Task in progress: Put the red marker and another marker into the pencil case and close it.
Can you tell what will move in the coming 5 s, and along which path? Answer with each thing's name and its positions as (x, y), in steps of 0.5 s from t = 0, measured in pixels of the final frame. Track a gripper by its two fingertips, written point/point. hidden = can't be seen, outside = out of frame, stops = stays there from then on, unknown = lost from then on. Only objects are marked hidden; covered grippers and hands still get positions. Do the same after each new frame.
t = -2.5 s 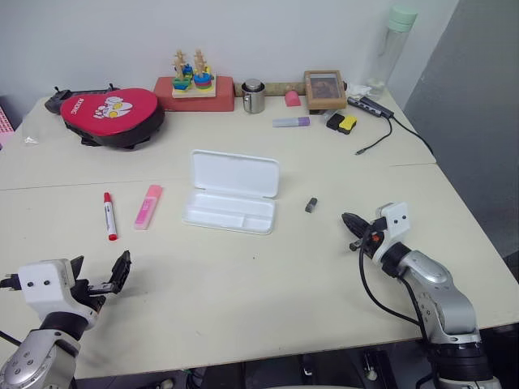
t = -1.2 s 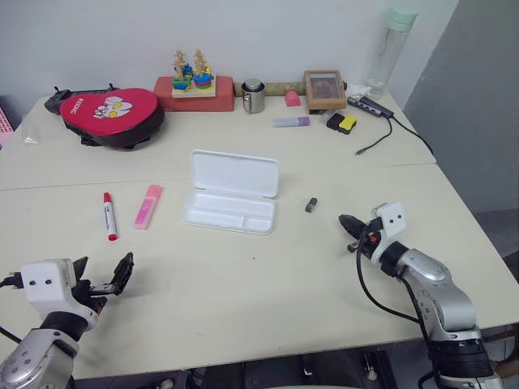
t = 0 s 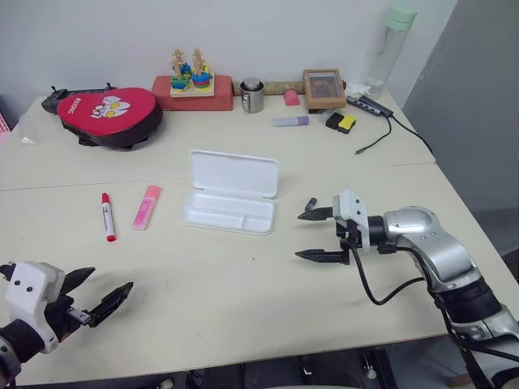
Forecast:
white plastic pencil case: (232, 192) (232, 192) (232, 192) (228, 212) (230, 209) (231, 222) (234, 242) stops
left gripper: (96, 268)/(133, 282) (103, 272)/(140, 288) (110, 273)/(147, 291) (112, 271)/(149, 290) (113, 271)/(150, 288) (117, 272)/(153, 289) (124, 271)/(159, 290) (129, 266)/(163, 287) (75, 231)/(122, 238) (65, 223)/(112, 227) (83, 223)/(125, 227)
right gripper: (298, 217)/(295, 254) (273, 219)/(274, 256) (259, 224)/(261, 258) (261, 227)/(261, 249) (264, 226)/(264, 241) (269, 238)/(269, 253) (278, 255)/(279, 270) (283, 257)/(286, 274) (286, 225)/(287, 244) (280, 200)/(279, 239) (277, 174)/(268, 211)

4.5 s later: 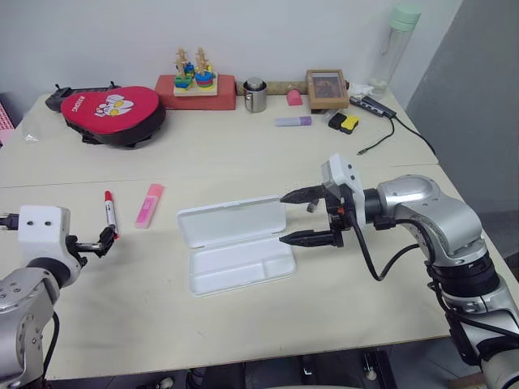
red and white marker: (109, 216) (109, 216) (109, 216) (118, 213) (117, 213) (111, 205) (135, 198) (208, 215) (228, 240) (243, 255) (245, 247)
left gripper: (65, 223)/(112, 227) (83, 223)/(125, 227) (92, 217)/(133, 218) (113, 216)/(126, 215) (111, 218)/(123, 218) (104, 210)/(117, 211) (125, 202)/(137, 205) (193, 217)/(202, 227) (216, 239)/(221, 250) (232, 245)/(236, 261) (224, 218)/(235, 254)
right gripper: (280, 200)/(279, 239) (277, 174)/(268, 211) (277, 175)/(268, 211) (278, 173)/(267, 209) (278, 174)/(267, 210) (279, 175)/(268, 211) (284, 174)/(274, 210) (295, 171)/(286, 205) stops

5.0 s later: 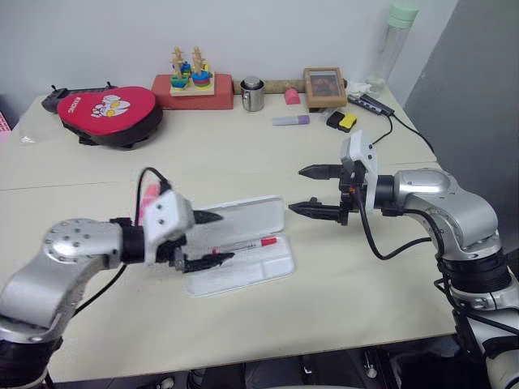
pink highlighter: (148, 207) (148, 207) (148, 207) (148, 207) (148, 206) (143, 187) (160, 174) (222, 209) (223, 248) (234, 271) (228, 276)
left gripper: (224, 218)/(235, 254) (131, 148)/(171, 160) (108, 186)/(153, 189) (124, 195)/(162, 198) (136, 203)/(160, 204) (136, 184)/(153, 187) (156, 170)/(171, 179) (221, 202)/(230, 219) (222, 241)/(229, 259) (235, 263)/(239, 280) (229, 267)/(232, 284)
right gripper: (298, 173)/(288, 207) (298, 177)/(289, 212) (297, 178)/(289, 214) (297, 180)/(289, 215) (297, 183)/(289, 217) (296, 183)/(289, 218) stops

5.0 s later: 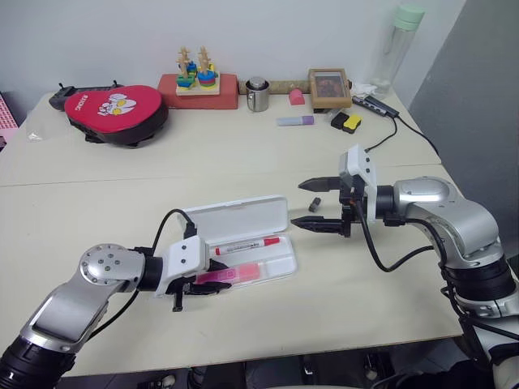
small dark grey eraser: (311, 205) (311, 205) (311, 205) (311, 205) (311, 205) (311, 205) (311, 205) (306, 203) (305, 203) (300, 205) (321, 203)
left gripper: (229, 267)/(232, 284) (230, 249)/(236, 287) (214, 224)/(225, 267) (202, 216)/(219, 255) (203, 204)/(221, 244) (201, 207)/(221, 246) (203, 204)/(222, 243) (203, 209)/(223, 246) (202, 208)/(223, 246) (202, 208)/(223, 246) (193, 223)/(212, 261)
right gripper: (298, 186)/(291, 221) (298, 186)/(291, 221) (317, 180)/(303, 207) (317, 198)/(304, 223) (314, 203)/(300, 226) (317, 202)/(305, 225) (319, 203)/(306, 227) (307, 200)/(294, 222) (306, 199)/(294, 216) (304, 202)/(299, 209) (325, 199)/(321, 207)

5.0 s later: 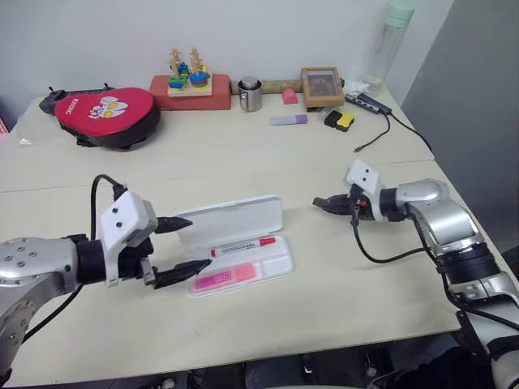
white plastic pencil case: (236, 245) (236, 245) (236, 245) (236, 245) (236, 245) (236, 245) (236, 246) (236, 253) (237, 262) stops
small dark grey eraser: (321, 203) (305, 233) (275, 260) (280, 264) (280, 264) (280, 264) (280, 264) (280, 264) (280, 264) hidden hidden
left gripper: (193, 223)/(212, 261) (183, 231)/(200, 270) (186, 223)/(202, 261) (182, 224)/(199, 262) (170, 218)/(191, 253) (157, 215)/(182, 247) (157, 221)/(181, 254) (155, 222)/(179, 255) (150, 226)/(172, 260) (144, 224)/(168, 257) (110, 206)/(146, 228)
right gripper: (325, 199)/(321, 207) (309, 228)/(308, 239) (276, 253)/(277, 264) (277, 250)/(281, 265) (293, 222)/(294, 235) (302, 198)/(302, 203) (283, 192)/(283, 195) (274, 207)/(274, 211) (267, 231)/(267, 235) (265, 241)/(266, 244) (271, 205)/(271, 208)

